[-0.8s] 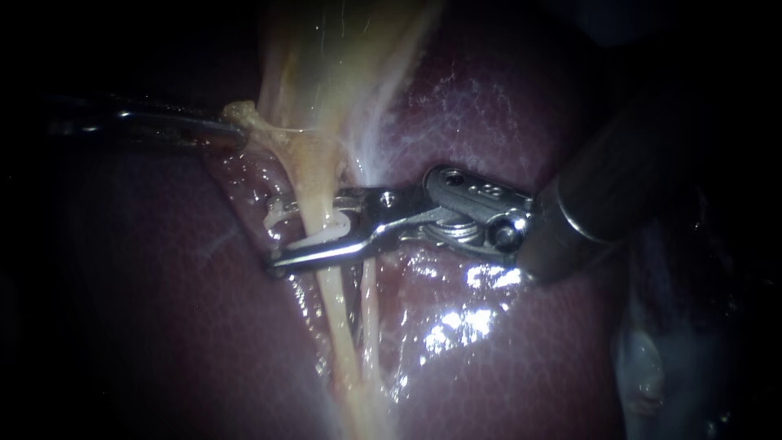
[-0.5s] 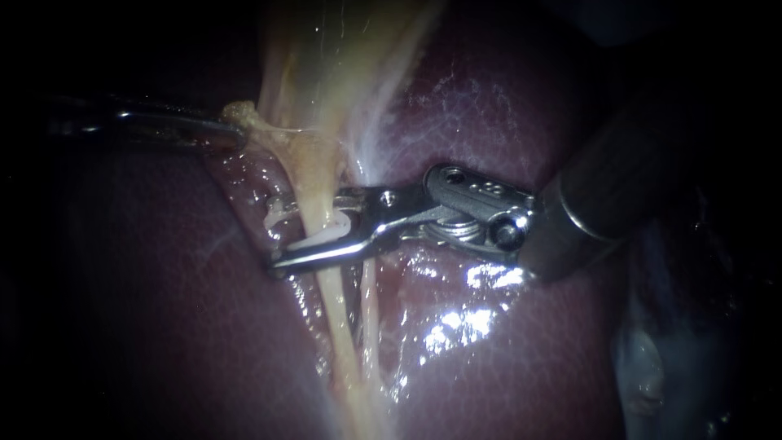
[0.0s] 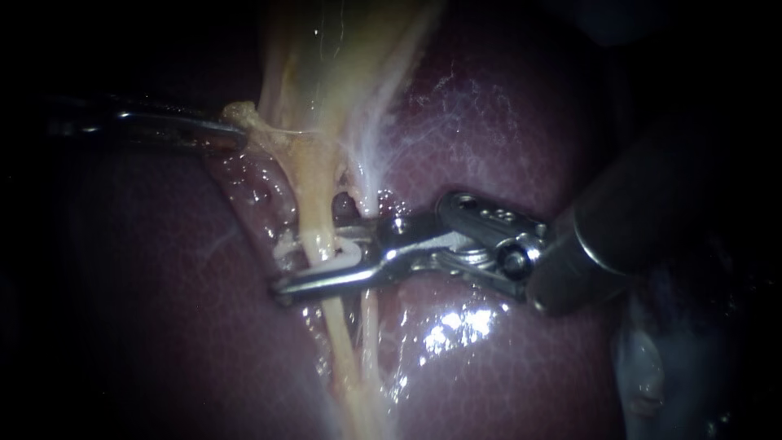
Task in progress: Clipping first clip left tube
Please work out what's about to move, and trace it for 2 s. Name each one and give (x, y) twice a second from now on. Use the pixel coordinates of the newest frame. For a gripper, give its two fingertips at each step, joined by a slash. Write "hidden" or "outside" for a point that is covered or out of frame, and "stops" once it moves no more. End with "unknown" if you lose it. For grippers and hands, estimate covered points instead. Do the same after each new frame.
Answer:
white surgical clip: (318, 254) (320, 309) (321, 343) stops
right gripper: (274, 293)/(279, 235) (282, 349)/(277, 293) (285, 381)/(275, 337) (280, 376)/(273, 352) (277, 372)/(272, 354)

